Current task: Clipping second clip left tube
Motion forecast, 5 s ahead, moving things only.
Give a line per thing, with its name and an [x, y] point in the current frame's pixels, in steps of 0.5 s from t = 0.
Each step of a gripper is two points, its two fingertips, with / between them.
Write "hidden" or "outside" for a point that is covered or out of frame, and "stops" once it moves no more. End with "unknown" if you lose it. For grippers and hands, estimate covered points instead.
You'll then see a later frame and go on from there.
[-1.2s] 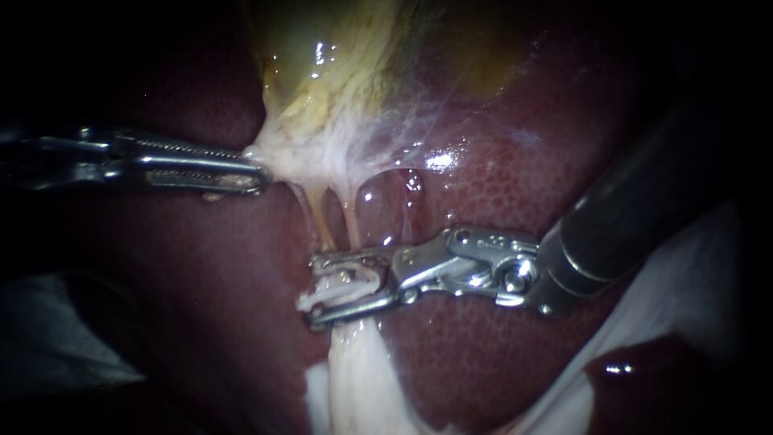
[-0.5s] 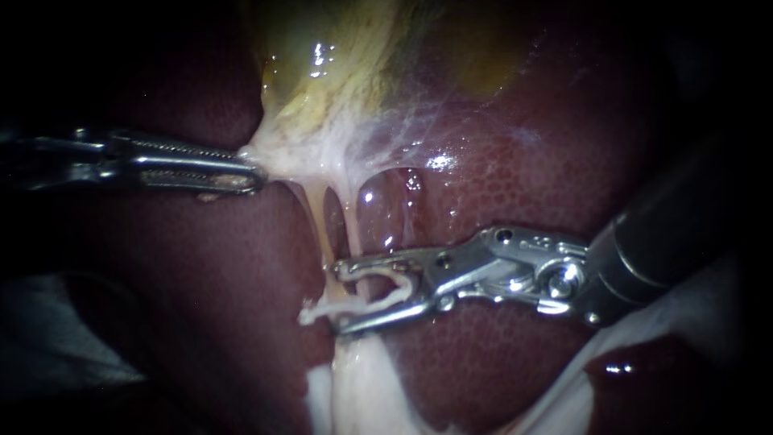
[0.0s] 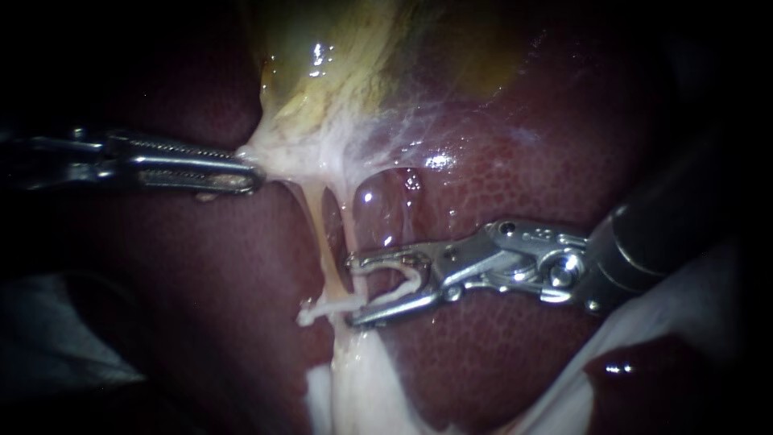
white surgical clip: [389, 286] [380, 285] [380, 285] [399, 283] [383, 301] [370, 299] [358, 298] [344, 300] [332, 308] [340, 302] [349, 297]
closed white surgical clip: [331, 308] [329, 309] [329, 310] [331, 311] [329, 311] [326, 312] [324, 312] [319, 315] [313, 322] [317, 319] [320, 320]
right gripper: [349, 262]/[349, 320] [344, 266]/[342, 319] [344, 264]/[342, 319] [362, 260]/[359, 320] [347, 274]/[344, 337] [339, 274]/[331, 334] [330, 273]/[317, 332] [321, 275]/[303, 333] [312, 282]/[289, 343] [322, 275]/[299, 334] [329, 271]/[307, 330]

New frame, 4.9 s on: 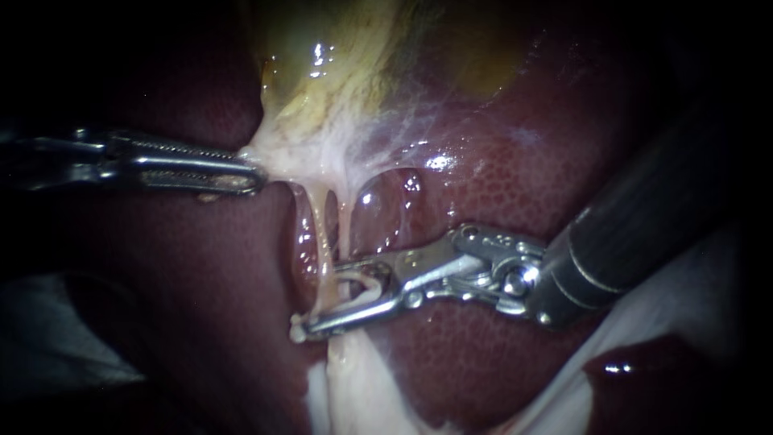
white surgical clip: [347, 296] [358, 300] [363, 303] [364, 306] [362, 306] [350, 298] [345, 299] [331, 313] [324, 320] [319, 325] [316, 331]
closed white surgical clip: [319, 319] [324, 322] [325, 324] [324, 325] [322, 326] [317, 323] [315, 325] [317, 326] [318, 330] [318, 334] [320, 340]
right gripper: [329, 269]/[304, 329] [333, 276]/[318, 336] [335, 279]/[326, 342] [335, 278]/[329, 347] [330, 277]/[329, 350] [305, 273]/[319, 340] [295, 276]/[312, 341] [285, 290]/[298, 351] [279, 300]/[290, 358] [275, 311]/[283, 357] [271, 326]/[275, 345]

